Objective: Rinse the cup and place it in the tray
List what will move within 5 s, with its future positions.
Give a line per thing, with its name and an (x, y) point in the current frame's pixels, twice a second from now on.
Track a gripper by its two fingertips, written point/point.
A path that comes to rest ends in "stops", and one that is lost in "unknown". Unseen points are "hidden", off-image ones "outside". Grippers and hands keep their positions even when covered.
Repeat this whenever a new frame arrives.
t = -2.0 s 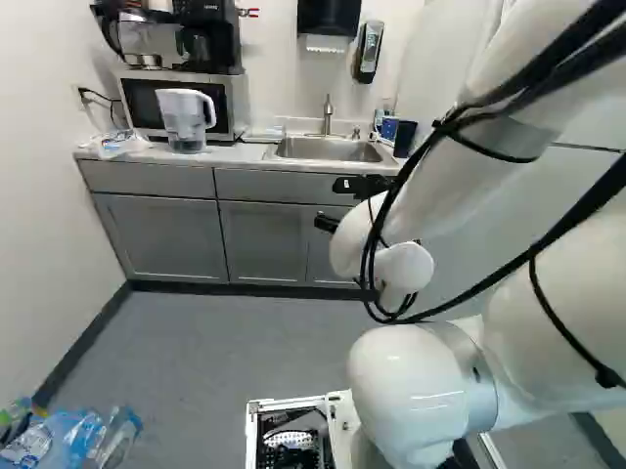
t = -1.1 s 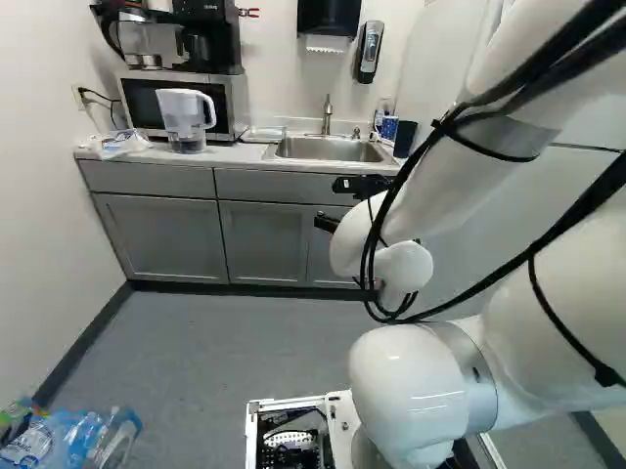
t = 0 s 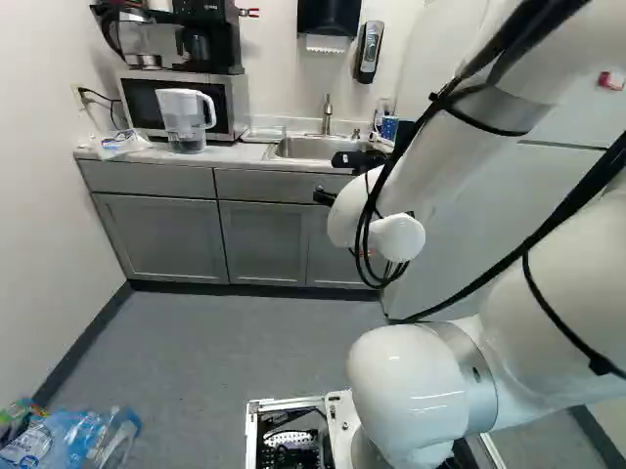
black robot gripper: (318, 192)/(371, 196) (318, 178)/(371, 182) (318, 164)/(372, 168) (317, 154)/(372, 158) (317, 146)/(372, 149) (317, 137)/(372, 140) (317, 129)/(373, 132) (318, 121)/(374, 124) (318, 113)/(374, 115) (319, 104)/(375, 107) (319, 100)/(376, 103)

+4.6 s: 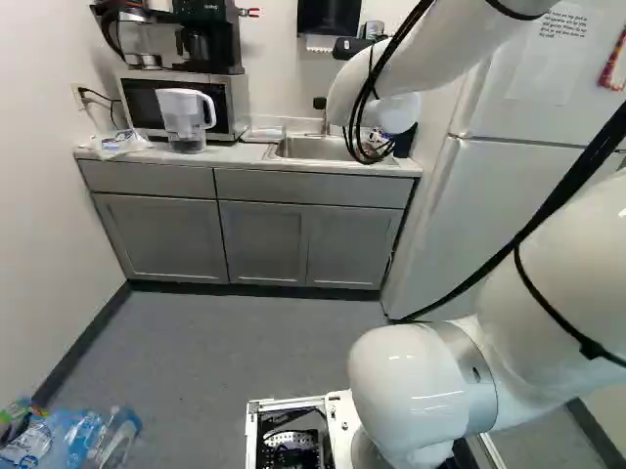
dark cup: (405, 139) (405, 139) (405, 139) (405, 139) (406, 140) (411, 141) (406, 142) (402, 143) (391, 143) (383, 144) (396, 148)
metal faucet handle: hidden hidden hidden hidden hidden hidden hidden (313, 101) (294, 100) (279, 100) (285, 102)

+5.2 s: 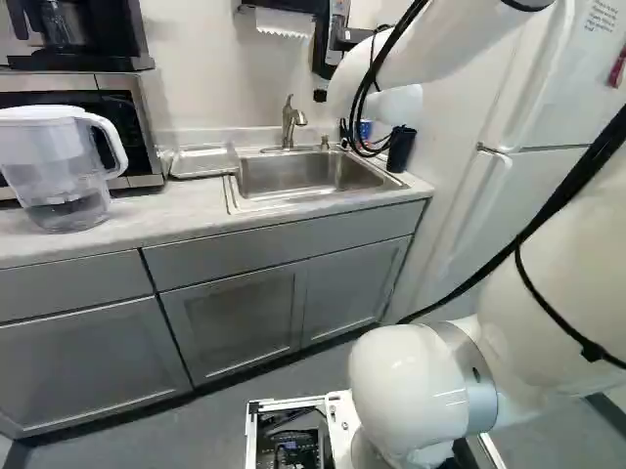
black robot gripper: (319, 96)/(376, 99) (319, 96)/(376, 99) (319, 96)/(376, 99) (317, 95)/(372, 98) (313, 94)/(364, 96) (307, 94)/(354, 96) (302, 95)/(345, 97) (299, 97)/(339, 99) (296, 100)/(334, 101) (295, 99)/(331, 100) (292, 96)/(328, 97)

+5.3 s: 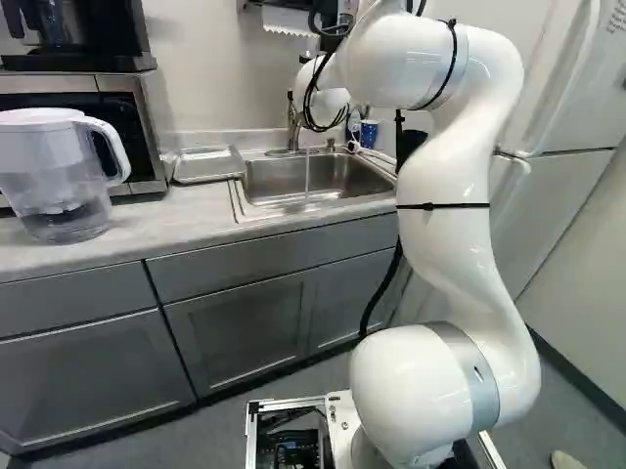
black robot gripper: (291, 95)/(326, 96) (292, 95)/(328, 96) (293, 96)/(331, 97) (294, 99)/(333, 100) (294, 104)/(336, 106) (294, 115)/(338, 119) (293, 132)/(339, 137) (296, 156)/(340, 160) (296, 166)/(341, 169) (299, 164)/(345, 168) (303, 161)/(350, 167)

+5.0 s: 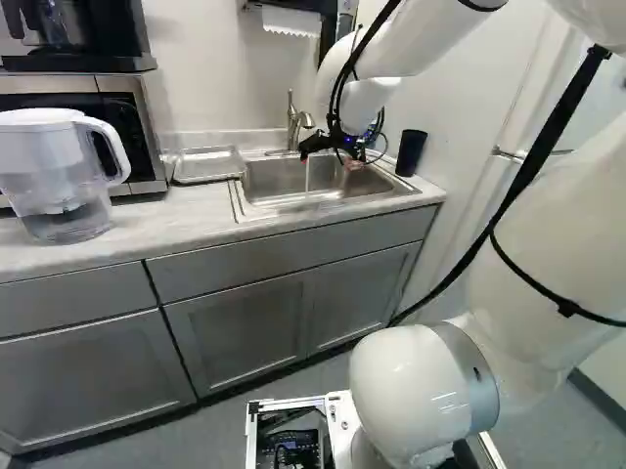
black robot gripper: (303, 161)/(350, 167) (306, 150)/(351, 163) (313, 148)/(357, 161) (320, 146)/(364, 159) (326, 142)/(368, 156) (325, 136)/(366, 152) (331, 129)/(376, 147) (342, 123)/(390, 142) (354, 120)/(403, 138) (368, 119)/(416, 135) (379, 121)/(425, 137)

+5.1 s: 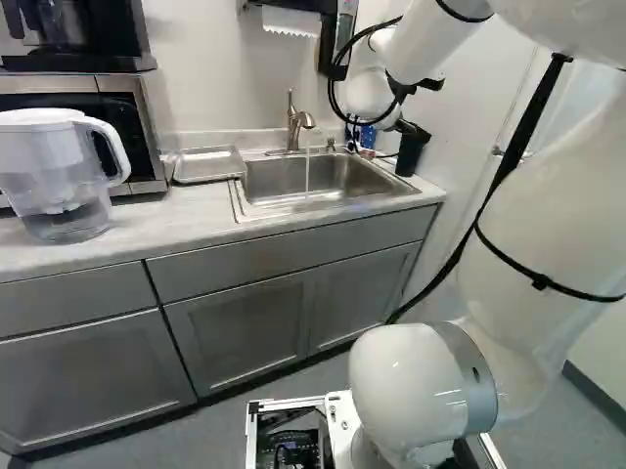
black robot gripper: (381, 121)/(426, 138) (385, 126)/(427, 142) (386, 131)/(424, 147) (388, 133)/(425, 148) (390, 133)/(426, 148) (394, 136)/(428, 150) (398, 138)/(428, 152) (401, 140)/(429, 154) (405, 143)/(428, 154) (408, 140)/(430, 149) (411, 135)/(433, 145)

